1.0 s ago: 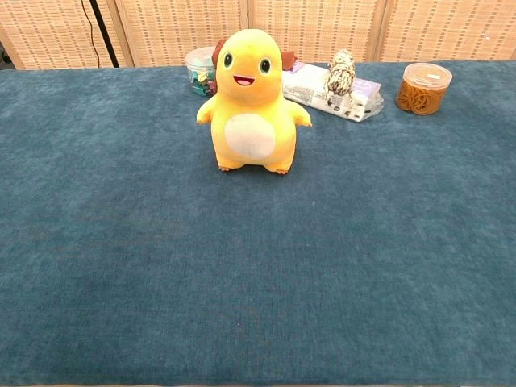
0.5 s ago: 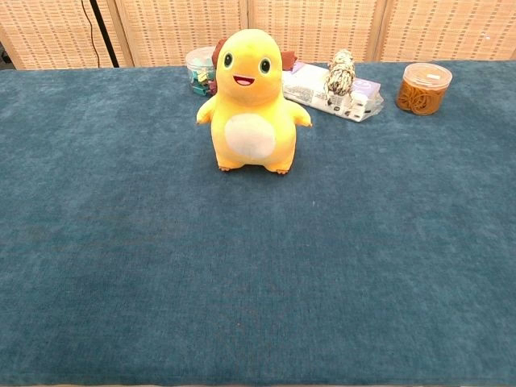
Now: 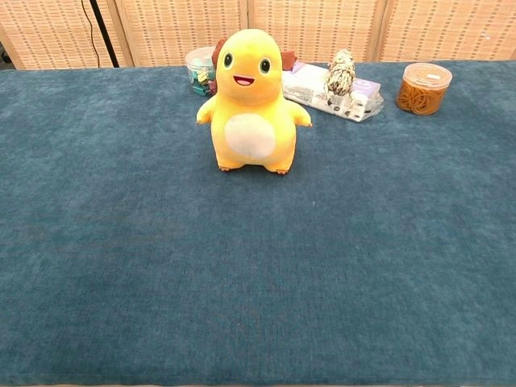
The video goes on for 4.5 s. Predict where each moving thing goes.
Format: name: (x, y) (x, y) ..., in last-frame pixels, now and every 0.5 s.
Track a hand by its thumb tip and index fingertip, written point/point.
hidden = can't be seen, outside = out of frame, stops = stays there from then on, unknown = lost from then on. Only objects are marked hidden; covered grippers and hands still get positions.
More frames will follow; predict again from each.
five-fingered robot hand: outside outside outside (391, 34)/(406, 0) (265, 19)/(287, 0) (197, 26)/(225, 2) (192, 45)/(220, 13) (189, 71)/(216, 32) (193, 85)/(217, 41) (187, 65)/(213, 18)

